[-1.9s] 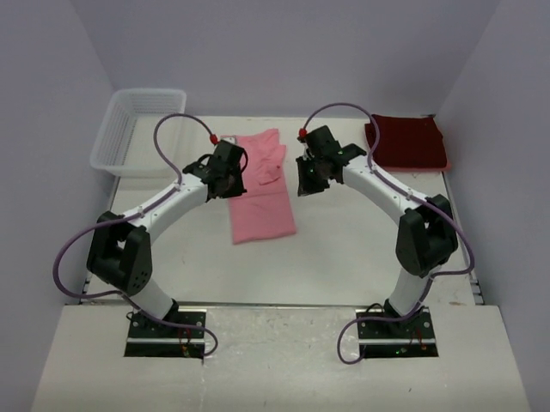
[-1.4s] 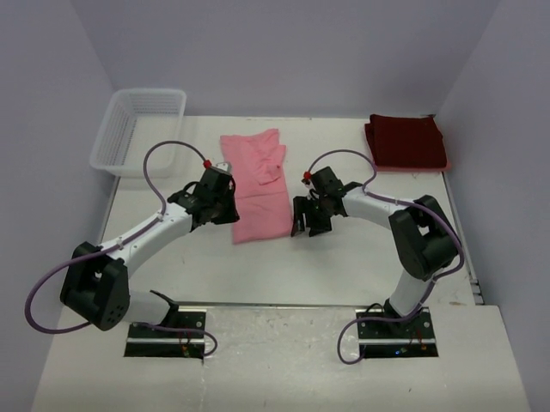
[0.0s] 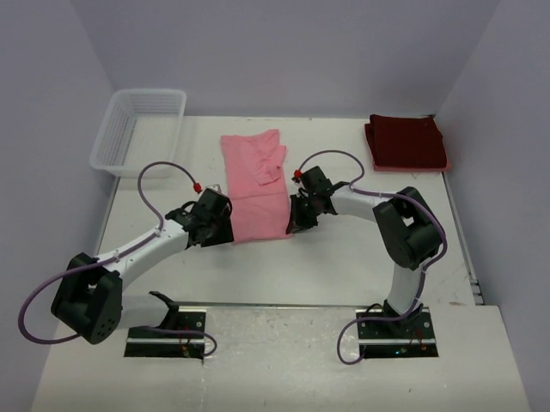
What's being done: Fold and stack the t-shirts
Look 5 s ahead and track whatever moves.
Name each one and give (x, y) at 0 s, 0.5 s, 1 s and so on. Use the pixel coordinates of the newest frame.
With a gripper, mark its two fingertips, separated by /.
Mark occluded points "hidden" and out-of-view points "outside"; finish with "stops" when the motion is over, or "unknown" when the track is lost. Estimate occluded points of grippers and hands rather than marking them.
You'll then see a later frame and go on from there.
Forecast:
pink t-shirt: (258, 186) (258, 186) (258, 186) (254, 199) (263, 223) (263, 214) (265, 204) (267, 197) (266, 197) (266, 197) (265, 184)
robot's left gripper: (218, 241)/(231, 239) (227, 244)/(241, 241) (236, 238)/(236, 238) (235, 251)/(235, 251) (234, 268)/(234, 268) (235, 243)/(235, 243) (237, 193)/(237, 193) (236, 149)/(243, 148) (254, 158)/(254, 158) (268, 178)/(268, 178) (267, 168)/(267, 168)
robot's right gripper: (288, 232)/(288, 232) (288, 233)/(288, 233) (288, 233)/(288, 233) (289, 243)/(289, 243) (296, 267)/(296, 267) (295, 251)/(295, 251) (290, 198)/(290, 198) (285, 156)/(304, 156) (301, 185)/(301, 185) (282, 204)/(282, 204) (284, 217)/(284, 217)

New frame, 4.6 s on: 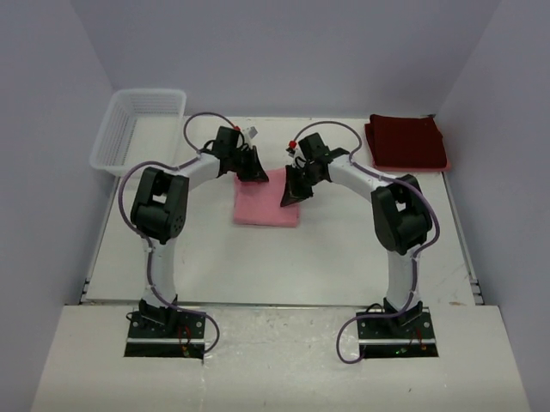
pink t-shirt: (266, 197) (265, 182) (265, 182) (266, 182) (266, 185) (265, 188) (263, 187) (256, 182) (252, 179) (252, 180) (256, 191)
robot's left gripper: (268, 180)/(268, 180) (267, 168)/(267, 168) (265, 166)/(265, 166) (257, 182)/(257, 182) (246, 207)/(246, 207) (246, 179)/(246, 179) (249, 173)/(249, 173) (232, 168)/(232, 168) (244, 162)/(244, 162) (270, 171)/(270, 171) (267, 192)/(267, 192)
robot's right gripper: (282, 205)/(282, 205) (284, 218)/(284, 218) (286, 212)/(286, 212) (280, 185)/(280, 185) (282, 195)/(282, 195) (287, 178)/(287, 178) (285, 199)/(285, 199) (287, 211)/(287, 211) (284, 198)/(288, 198) (283, 179)/(298, 181) (286, 181)/(303, 185)

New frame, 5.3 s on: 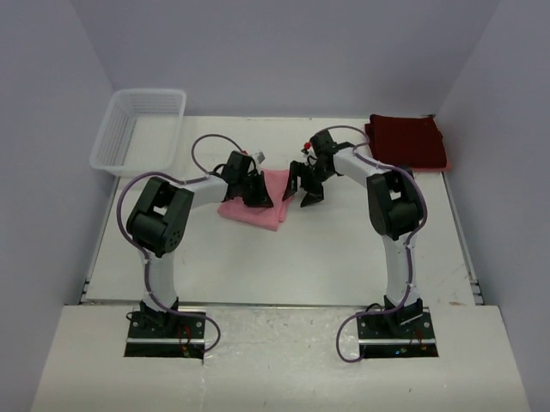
pink t-shirt: (258, 198) (260, 198) (260, 197) (260, 197) (261, 197) (265, 199) (267, 202) (267, 204) (268, 206) (270, 205) (275, 200)
robot's left gripper: (272, 205)/(272, 205) (277, 203)/(277, 203) (282, 179)/(282, 179) (254, 188)/(254, 188) (243, 195)/(243, 195) (247, 197)/(247, 197) (248, 207)/(248, 207) (249, 209)/(249, 209) (250, 210)/(250, 210) (252, 210)/(252, 210) (252, 209)/(256, 208)
robot's right gripper: (284, 199)/(300, 206) (285, 202)/(300, 212) (286, 200)/(302, 209) (288, 200)/(303, 209) (288, 195)/(304, 204) (285, 199)/(301, 207) (281, 200)/(296, 209) (276, 204)/(288, 212) (284, 211)/(284, 211) (286, 207)/(286, 207) (287, 204)/(288, 204)

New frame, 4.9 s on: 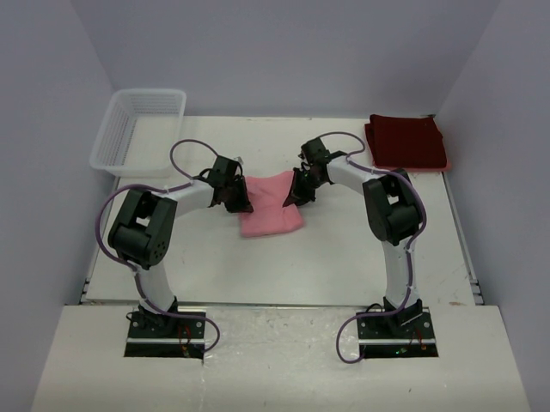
pink t-shirt: (271, 205) (285, 189) (302, 173) (310, 167) (303, 171) (306, 175) (308, 179) (299, 185) (293, 189) stops
robot's left gripper: (253, 210)/(253, 210) (252, 186)/(264, 183) (250, 191)/(263, 189) (250, 201)/(263, 199) (269, 176)/(281, 174) (287, 182)/(296, 180) (286, 183)/(295, 182) (274, 196)/(283, 195) (253, 190)/(264, 190) (268, 204)/(278, 209) (277, 220)/(284, 229)
robot's right gripper: (286, 207)/(287, 207) (297, 185)/(298, 185) (318, 164)/(319, 164) (329, 160)/(329, 160) (319, 174)/(320, 174) (318, 178)/(328, 180) (329, 182)/(345, 184) (334, 196)/(334, 196) (330, 206)/(330, 206) (339, 190)/(348, 193) (351, 183)/(361, 187)

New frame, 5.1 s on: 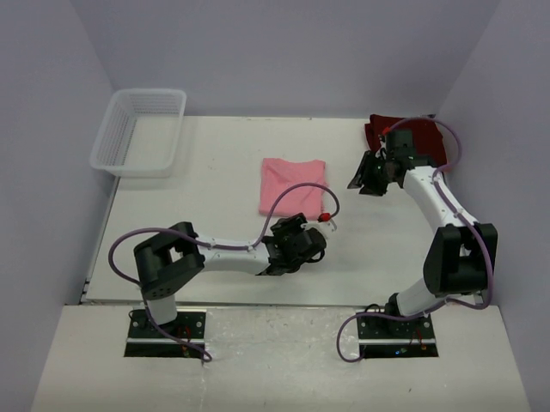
robot's left gripper: (282, 220)/(289, 229) (298, 227)/(301, 237) (299, 214)/(303, 224) (302, 214)/(303, 216) (303, 214)/(303, 214) (304, 204)/(304, 204) (303, 201)/(303, 201) (302, 200)/(302, 200) stops
robot's right gripper: (349, 186)/(359, 191) (351, 185)/(360, 189) (354, 181)/(364, 185) (355, 180)/(364, 185) (346, 186)/(355, 191) (334, 186)/(343, 195) (319, 176)/(329, 189) (315, 172)/(327, 186) (313, 181)/(326, 195) (308, 183)/(321, 198) (305, 182)/(315, 195)

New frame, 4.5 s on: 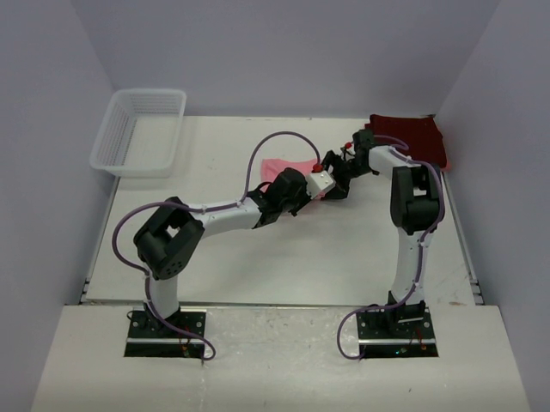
pink t-shirt: (293, 187) (294, 188) (294, 188) (302, 184) (327, 166) (351, 148) (367, 139) (375, 128) (378, 121) (381, 127) (390, 139)
robot's left gripper: (303, 198)/(303, 198) (304, 197)/(304, 197) (302, 195)/(308, 204) (281, 197)/(307, 209) (268, 216)/(293, 221) (269, 226)/(293, 231) (269, 227)/(293, 233) (270, 229)/(294, 235) (270, 228)/(293, 234) (266, 228)/(290, 233) (263, 229)/(286, 235)
robot's right gripper: (308, 183)/(321, 198) (305, 182)/(315, 194) (310, 189)/(310, 190) (313, 183)/(314, 183) (342, 142)/(342, 142) (361, 133)/(362, 133) (383, 120)/(383, 120) (387, 107)/(387, 107) (387, 106)/(388, 106) (393, 109)/(394, 109) (407, 127)/(407, 127)

